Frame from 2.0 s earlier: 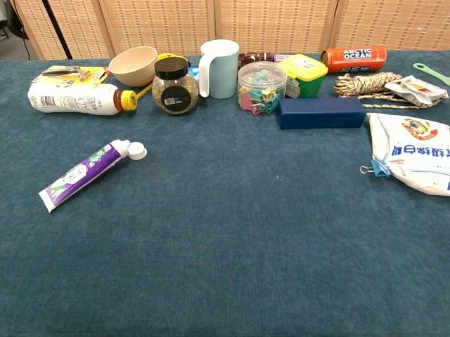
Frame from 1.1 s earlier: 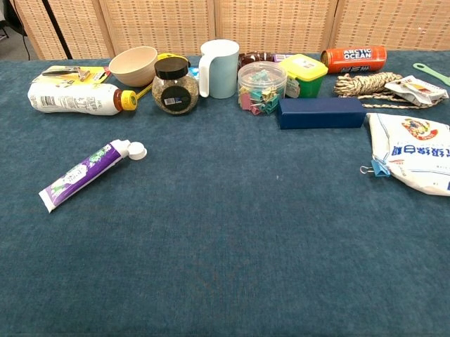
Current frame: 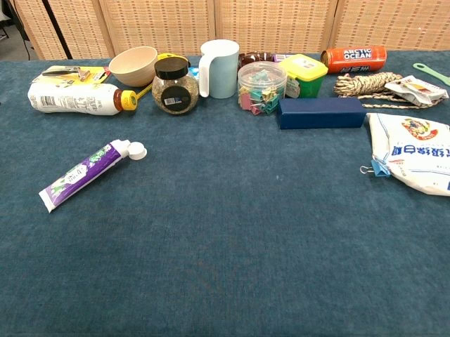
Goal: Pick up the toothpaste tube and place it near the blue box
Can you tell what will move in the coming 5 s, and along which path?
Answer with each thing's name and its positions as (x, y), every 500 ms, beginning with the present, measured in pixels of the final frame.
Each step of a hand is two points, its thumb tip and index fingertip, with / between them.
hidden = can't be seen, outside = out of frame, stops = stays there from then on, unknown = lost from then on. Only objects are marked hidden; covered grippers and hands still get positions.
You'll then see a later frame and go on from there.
purple toothpaste tube: (89, 171) (89, 171) (89, 171) (89, 171) (90, 171) (91, 172) (98, 184) (109, 205) (110, 202) (111, 201) (112, 193)
left robot hand: outside (41, 168)/(73, 125) (71, 191)/(108, 146) (75, 185)/(110, 126) (88, 183)/(118, 126) (98, 181)/(124, 130) (100, 186)/(130, 133) (99, 194)/(134, 140) (95, 194)/(129, 144) (109, 207)/(136, 164) (107, 207)/(131, 168)

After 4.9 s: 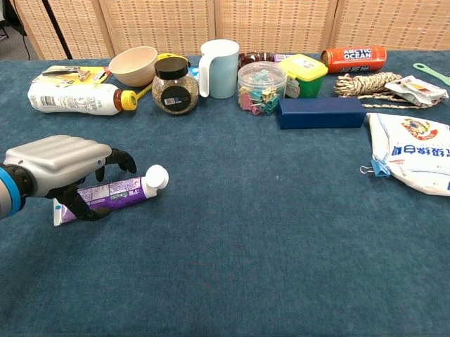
purple toothpaste tube: (112, 195) (112, 183) (112, 184) (103, 182) (51, 170) (48, 174) (52, 177) (54, 179) (47, 184) (42, 173) (44, 140)
left robot hand: (110, 211)/(134, 172) (94, 193)/(120, 152) (115, 202)/(144, 165) (109, 192)/(131, 169) (57, 175)/(81, 146) (49, 182)/(75, 154) (50, 189)/(77, 162) (55, 189)/(78, 163) (55, 192)/(73, 166) (50, 180)/(66, 154) (55, 145)/(72, 118)

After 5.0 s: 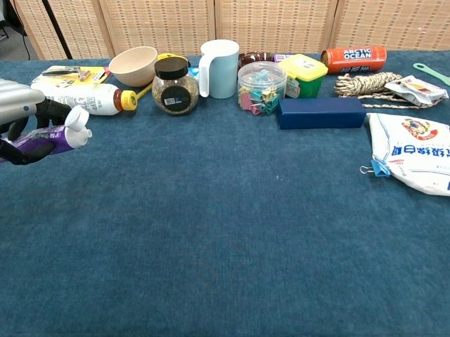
purple toothpaste tube: (44, 140) (48, 124) (76, 110) (120, 98) (161, 101) (191, 105) (198, 105) (200, 101) (197, 95) (196, 95) (202, 95)
left robot hand: (55, 145)/(72, 118) (62, 129)/(83, 100) (93, 118)/(120, 93) (139, 106)/(169, 83) (175, 109)/(208, 89) (203, 114)/(237, 96) (212, 114)/(246, 96) (215, 110)/(247, 92) (214, 105)/(245, 86) (214, 105)/(244, 87) (219, 104)/(248, 86)
right robot hand: outside outside outside (449, 126)/(441, 60) (437, 143)/(413, 75) (418, 156)/(384, 86) (393, 153)/(358, 77) (372, 150)/(335, 69) (357, 157)/(320, 75) (350, 162)/(313, 79) (332, 169)/(293, 84)

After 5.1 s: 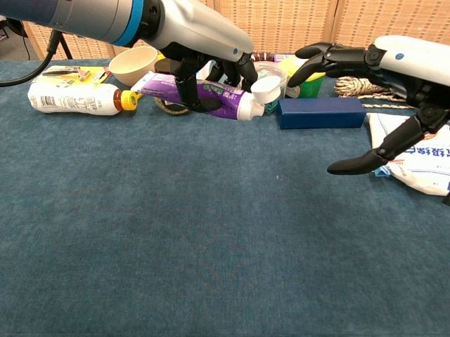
purple toothpaste tube: (203, 95) (204, 98) (211, 96) (210, 92) (207, 86) (211, 82) (202, 85) (198, 83) (199, 77) (196, 74) (208, 74)
left robot hand: (221, 104)/(250, 86) (221, 107)/(250, 89) (227, 106)/(255, 88) (226, 101)/(254, 84) (225, 92)/(252, 76) (230, 88)/(256, 71) (220, 93)/(246, 76) (216, 91)/(241, 74) (215, 83)/(240, 66) (213, 79)/(237, 61) (225, 79)/(249, 61)
right robot hand: (328, 170)/(289, 85) (323, 159)/(285, 74) (313, 167)/(275, 83) (312, 174)/(276, 93) (308, 180)/(272, 101) (298, 182)/(267, 117) (314, 175)/(281, 97) (329, 148)/(303, 59) (344, 90)/(325, 37) (401, 0)/(348, 22) (446, 0)/(374, 13)

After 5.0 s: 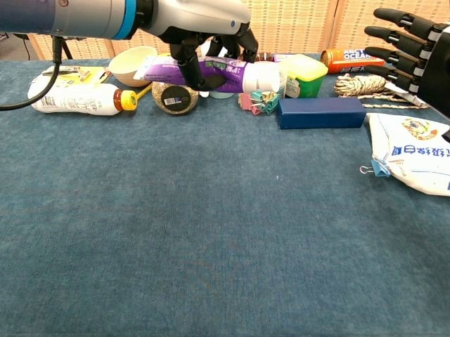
purple toothpaste tube: (208, 74) (220, 74) (230, 69) (246, 74) (265, 74) (276, 74) (283, 74) (288, 74) (292, 74) stops
left robot hand: (225, 79)/(249, 61) (238, 80)/(261, 60) (249, 76)/(271, 55) (266, 81)/(288, 62) (287, 84)/(309, 63) (297, 82)/(319, 61) (302, 82)/(323, 61) (306, 83)/(326, 60) (310, 83)/(329, 60) (312, 82)/(332, 58) (313, 81)/(333, 58)
right robot hand: (446, 0)/(374, 13) (449, 0)/(382, 15) (449, 0)/(373, 7) (420, 0)/(350, 22) (399, 0)/(339, 22) (405, 0)/(335, 17) (409, 0)/(334, 12) (409, 0)/(336, 11) (408, 0)/(336, 12) (404, 0)/(334, 14) (401, 0)/(331, 16)

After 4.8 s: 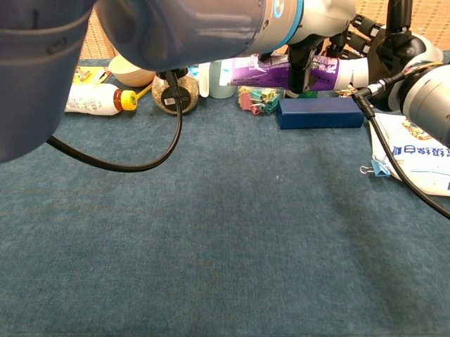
purple toothpaste tube: (295, 72) (296, 73) (296, 74) (296, 73) (296, 71) (298, 68) (304, 67) (309, 67) (313, 67) (314, 65) (312, 63)
left robot hand: (313, 81)/(333, 58) (314, 81)/(334, 58) (315, 81)/(334, 58) (315, 81)/(334, 58) (316, 79)/(335, 55) (316, 76)/(335, 53) (319, 76)/(338, 52) (321, 77)/(340, 52) (323, 77)/(342, 51) (323, 76)/(342, 49) (321, 74)/(340, 47)
right robot hand: (402, 0)/(332, 15) (399, 0)/(330, 19) (392, 0)/(325, 22) (388, 0)/(322, 24) (388, 0)/(322, 24) (390, 0)/(324, 22) (398, 0)/(332, 17) (403, 0)/(337, 13) stops

